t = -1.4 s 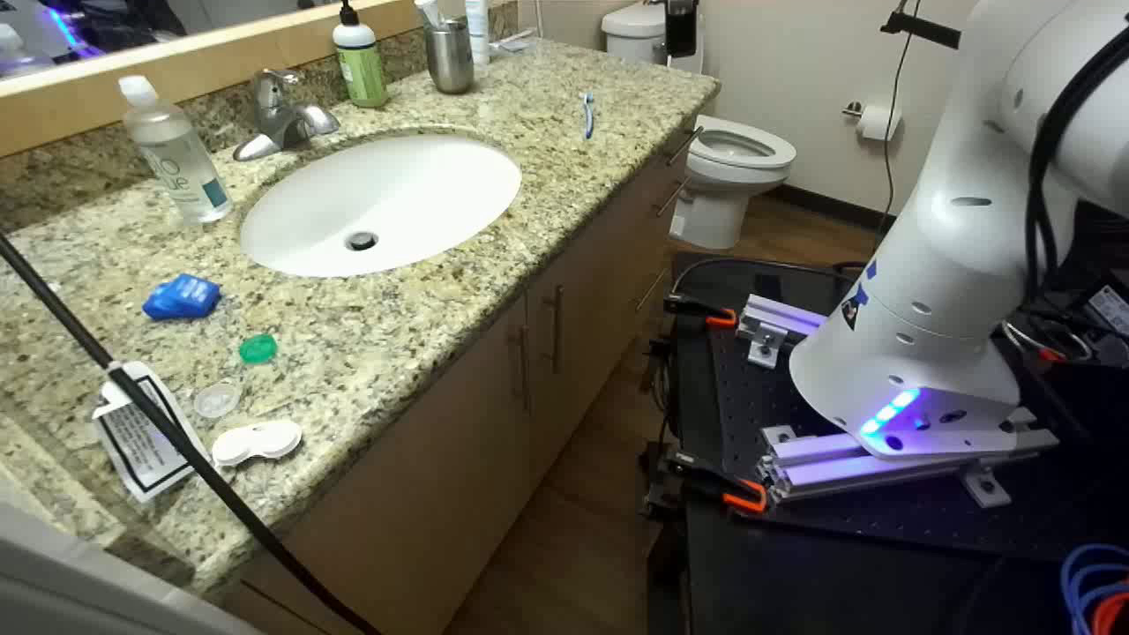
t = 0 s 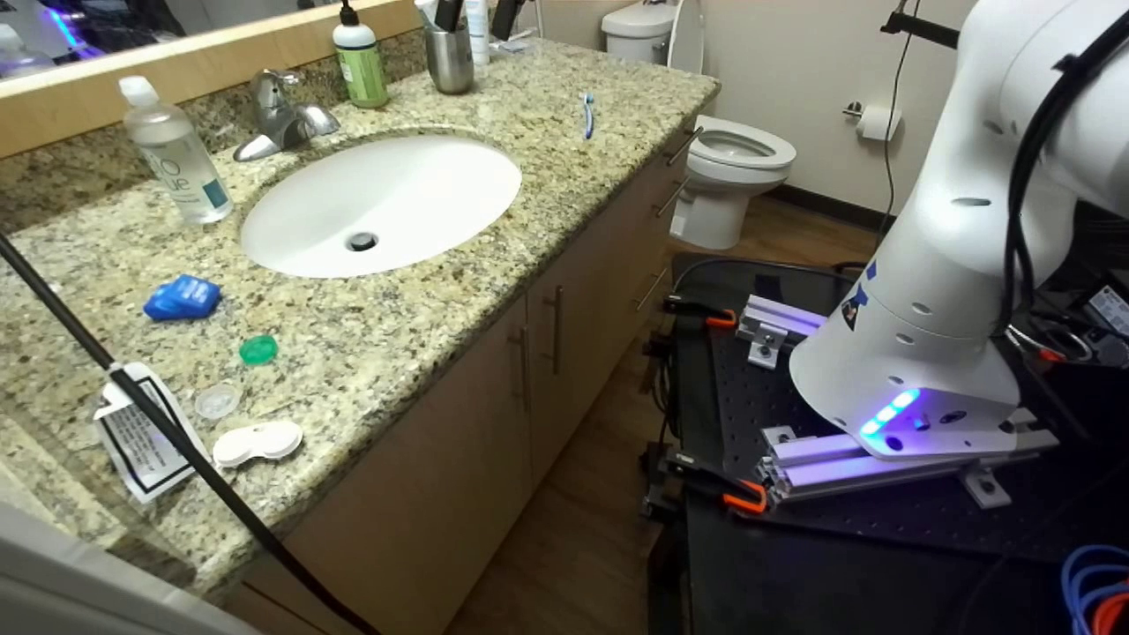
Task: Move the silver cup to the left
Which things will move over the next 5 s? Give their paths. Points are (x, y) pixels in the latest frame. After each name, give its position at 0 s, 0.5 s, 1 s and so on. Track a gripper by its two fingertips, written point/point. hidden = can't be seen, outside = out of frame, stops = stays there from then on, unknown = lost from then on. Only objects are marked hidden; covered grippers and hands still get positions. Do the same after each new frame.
gripper: (498, 35)/(451, 30) outside outside outside outside (499, 6)/(451, 1) (497, 37)/(453, 30) (509, 50)/(473, 49) (495, 55)/(482, 54) (483, 59)/(480, 59) (458, 5)/(454, 5)

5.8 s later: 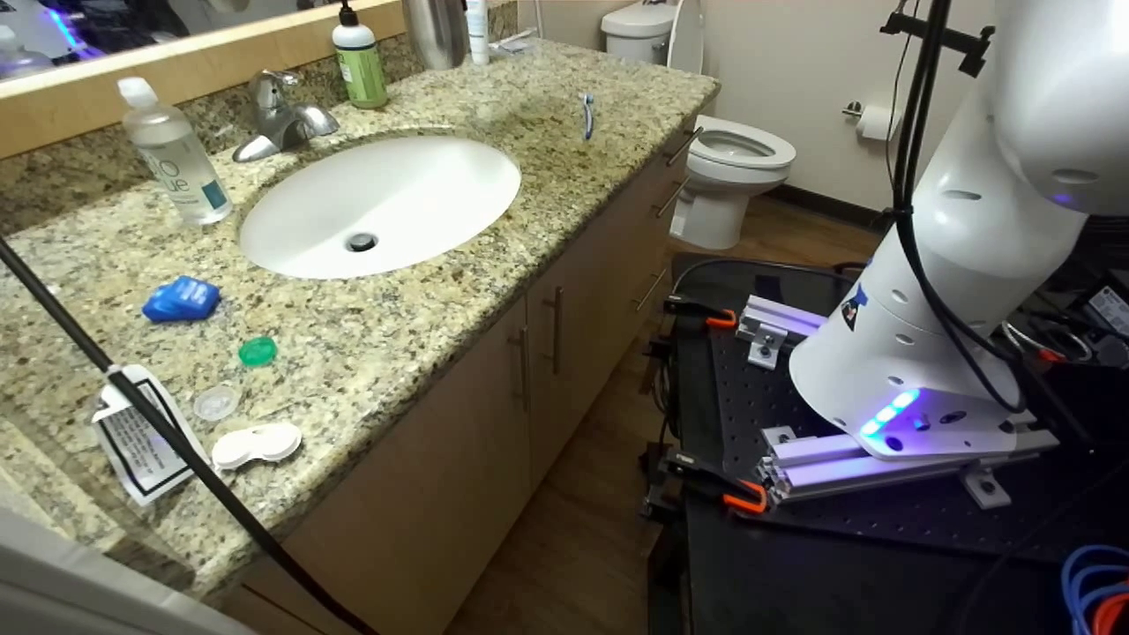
silver cup: (436, 26) (369, 79) (287, 113) (203, 146) (129, 151) (56, 155) (8, 159) (46, 173) (120, 203) stops
gripper: (459, 10)/(456, 11) (393, 58)/(390, 60) (381, 77)/(378, 79) (248, 114)/(243, 117) (179, 113)/(174, 116) (67, 132)/(58, 135) (39, 133)/(30, 134) (76, 146)/(67, 147) (165, 187)/(158, 189) (173, 197)/(166, 199) (155, 156)/(95, 156)

